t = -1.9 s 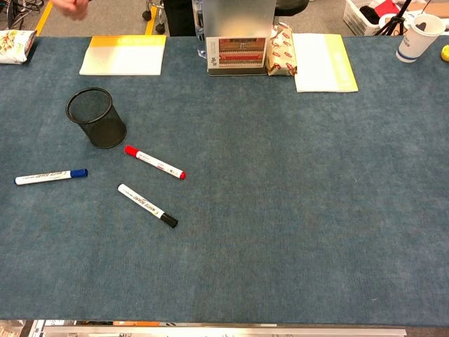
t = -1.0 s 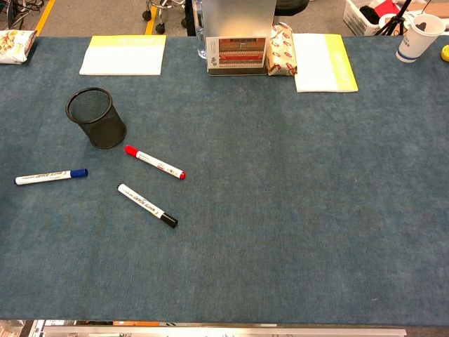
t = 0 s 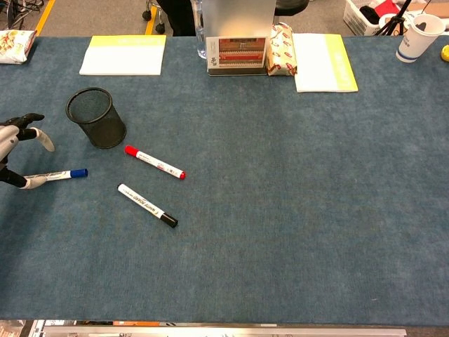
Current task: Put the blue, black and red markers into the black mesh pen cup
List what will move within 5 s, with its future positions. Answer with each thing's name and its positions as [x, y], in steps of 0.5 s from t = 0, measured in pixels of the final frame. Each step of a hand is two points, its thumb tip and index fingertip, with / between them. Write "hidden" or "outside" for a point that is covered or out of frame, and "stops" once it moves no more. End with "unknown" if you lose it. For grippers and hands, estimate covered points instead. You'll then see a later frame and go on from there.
blue-capped marker: [51, 177] [51, 177] [51, 177] [51, 177] [51, 177] [51, 178] [51, 180] [52, 176] [53, 150] [51, 110] [74, 88]
five-fingered robot hand: [46, 178]/[53, 150] [62, 179]/[62, 157] [64, 181]/[61, 162] [66, 183]/[61, 168] [62, 185]/[58, 171] [62, 185]/[58, 172] [65, 181]/[60, 172] [67, 174]/[61, 166] [66, 149]/[60, 141] [58, 114]/[53, 105] [84, 92]/[81, 81]

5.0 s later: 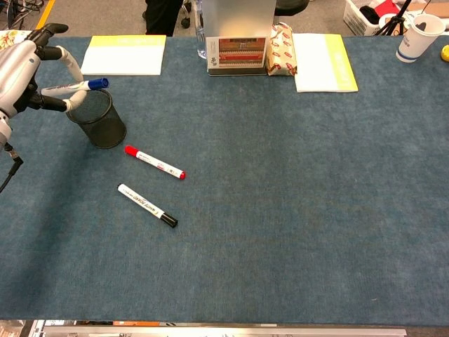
blue-capped marker: [74, 88] [79, 67] [73, 65] [74, 67] [73, 74] [89, 85] [99, 106] [100, 111] stops
five-fingered robot hand: [84, 92]/[81, 81] [83, 69]/[80, 60] [77, 63]/[73, 56] [77, 66]/[73, 59] [76, 72]/[72, 65] [91, 84]/[88, 71] [109, 89]/[90, 41] [94, 106]/[91, 67] [87, 154]/[100, 129] [98, 204]/[118, 185] [129, 230]/[149, 213]

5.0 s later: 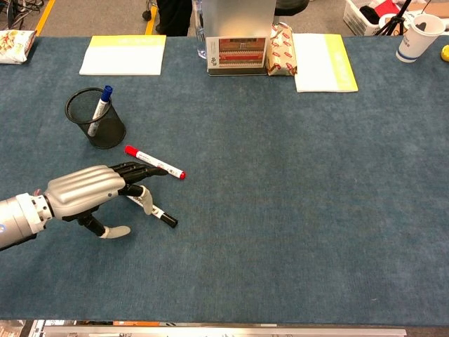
black-capped marker: [147, 205] [147, 205] [147, 205] [147, 205] [147, 205] [147, 205] [147, 206] [148, 208] [149, 200] [148, 167] [145, 129]
five-fingered robot hand: [129, 230]/[149, 213] [140, 221]/[159, 205] [145, 221]/[164, 206] [148, 222]/[166, 207] [150, 220]/[166, 209] [151, 219]/[165, 210] [152, 218]/[162, 213] [151, 217]/[161, 213] [151, 207]/[161, 204] [148, 172]/[158, 166] [144, 133]/[152, 124]

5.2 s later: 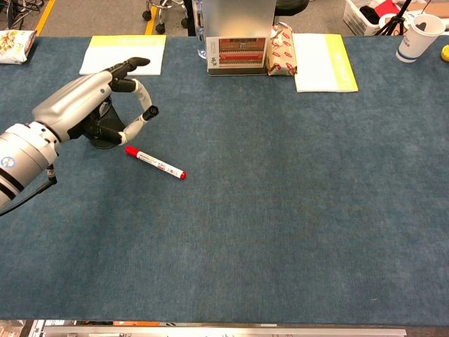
black-capped marker: [145, 117] [135, 95] [120, 82] [105, 78] [96, 87] [97, 106] [100, 112] stops
five-fingered robot hand: [143, 120]/[149, 110] [134, 97]/[139, 86] [120, 85]/[125, 73] [105, 80]/[110, 67] [95, 84]/[99, 68] [91, 95]/[91, 55] [109, 139]/[116, 87] [126, 170]/[146, 138] [139, 174]/[158, 151] [151, 177]/[167, 158] [157, 177]/[172, 161]

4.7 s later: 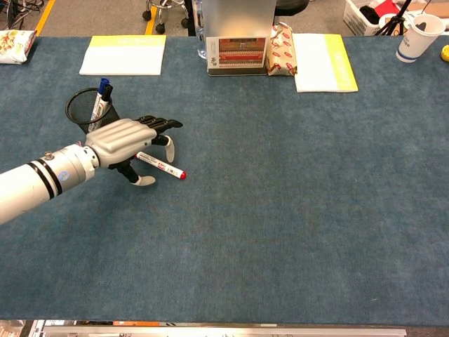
red-capped marker: [155, 162] [155, 162] [155, 162] [155, 163] [155, 164] [154, 165] [160, 163] [167, 143] [162, 102] [143, 73] [124, 57]
five-fingered robot hand: [154, 180]/[170, 161] [159, 176]/[173, 161] [159, 176]/[171, 163] [159, 173]/[169, 164] [159, 173]/[167, 165] [158, 172]/[166, 166] [164, 169]/[171, 162] [172, 148]/[179, 139] [167, 107]/[173, 96] [148, 78]/[153, 66] [128, 61]/[132, 48]

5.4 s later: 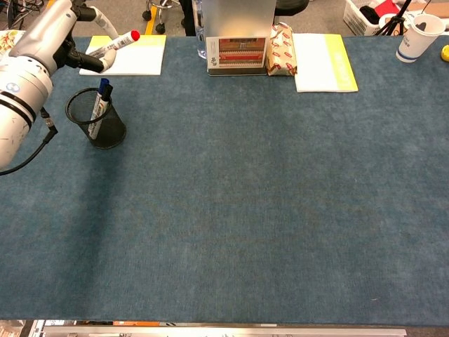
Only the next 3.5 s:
red-capped marker: [110, 47] [93, 43] [87, 47] [71, 40] [67, 57] [78, 94] [83, 112] [83, 112]
five-fingered robot hand: [114, 51]/[116, 39] [96, 43]/[97, 31] [88, 45]/[85, 33] [72, 39]/[68, 25] [60, 42]/[62, 28] [58, 45]/[64, 29] [37, 55]/[49, 38] [10, 68]/[27, 50]

